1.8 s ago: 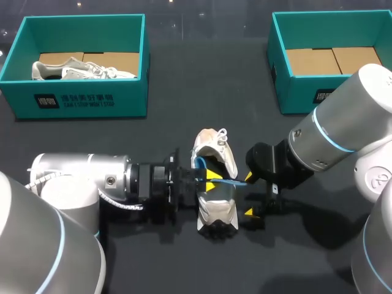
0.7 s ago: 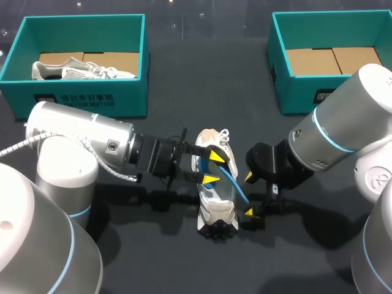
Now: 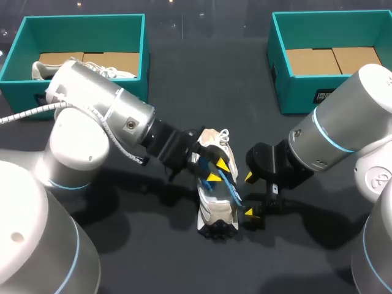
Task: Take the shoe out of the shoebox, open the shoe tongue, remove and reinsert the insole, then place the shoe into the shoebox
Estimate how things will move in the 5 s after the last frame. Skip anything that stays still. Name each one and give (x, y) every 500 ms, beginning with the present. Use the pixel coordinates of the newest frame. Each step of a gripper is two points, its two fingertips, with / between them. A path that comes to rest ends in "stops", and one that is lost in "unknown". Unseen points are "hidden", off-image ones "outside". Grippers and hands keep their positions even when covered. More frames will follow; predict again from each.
robot's left gripper: (228, 172)/(223, 180) (225, 179)/(224, 181) (232, 184)/(231, 186) (221, 175)/(221, 176) (221, 172)/(221, 174) (229, 167)/(225, 178) (230, 159)/(223, 173) (227, 157)/(218, 169) (229, 165)/(220, 175) (236, 168)/(226, 176) (230, 167)/(222, 172)

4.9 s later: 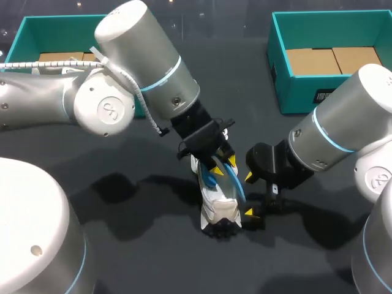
blue and black insole: (222, 174) (225, 175) (228, 177) (230, 184) (232, 188) (228, 190) (227, 191) (228, 192) (230, 194) (225, 189) (225, 188)
robot's left gripper: (232, 167)/(222, 173) (225, 166)/(216, 172) (233, 168)/(232, 169) (234, 183)/(233, 184) (234, 193)/(234, 194) (226, 189)/(226, 190) (226, 174)/(220, 184) (224, 175)/(223, 177) (226, 186)/(225, 187) (217, 184)/(216, 186) (217, 180)/(216, 182)

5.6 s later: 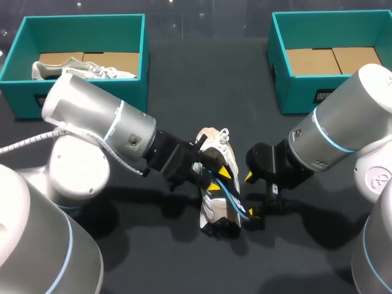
blue and black insole: (227, 189) (224, 181) (224, 182) (225, 182) (226, 181) (224, 177) (224, 176) (227, 180) (224, 177) stops
robot's left gripper: (228, 179)/(222, 187) (221, 180)/(220, 181) (219, 180)/(218, 183) (229, 177)/(222, 188) (225, 180)/(224, 182) (218, 182)/(217, 183) (222, 178)/(221, 180) (233, 178)/(225, 188) (221, 183)/(220, 184) (219, 182)/(218, 183) (224, 178)/(222, 180)

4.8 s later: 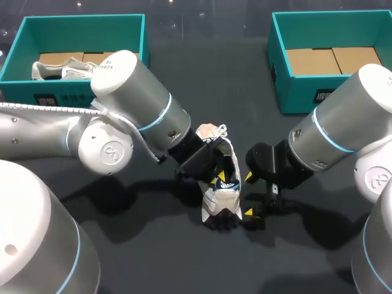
blue and black insole: (224, 174) (225, 176) (226, 176) (226, 178) (227, 179) (227, 179) (227, 179) (227, 176) (227, 173) (231, 178) (224, 170)
robot's left gripper: (221, 181)/(220, 182) (228, 173)/(222, 179) (230, 176)/(221, 184) (228, 171)/(221, 179) (222, 165)/(214, 173) (225, 168)/(217, 178) (227, 174)/(221, 180) (232, 173)/(231, 175) (234, 176)/(233, 178) (238, 182)/(237, 184) (228, 172)/(228, 174)

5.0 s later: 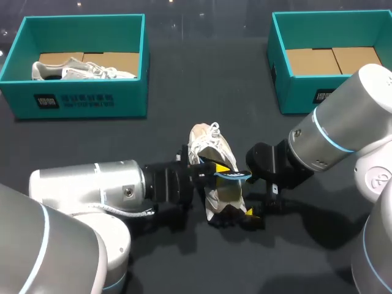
robot's left gripper: (228, 172)/(228, 174) (225, 172)/(225, 174) (223, 172)/(222, 174) (224, 166)/(223, 173) (226, 167)/(223, 177) (217, 169)/(217, 170) (214, 170)/(214, 171) (219, 164)/(214, 177) (220, 168)/(214, 181) (221, 181)/(220, 183) (213, 180)/(213, 181)

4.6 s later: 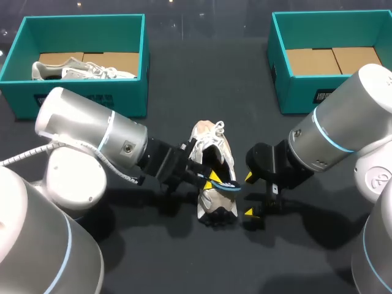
robot's left gripper: (219, 184)/(218, 185) (214, 180)/(214, 181) (225, 178)/(222, 186) (218, 180)/(218, 181) (224, 172)/(218, 185) (214, 183)/(214, 183) (220, 177)/(217, 181) (209, 168)/(201, 175) (211, 158)/(204, 162) (200, 155)/(199, 155) (199, 152)/(199, 152)

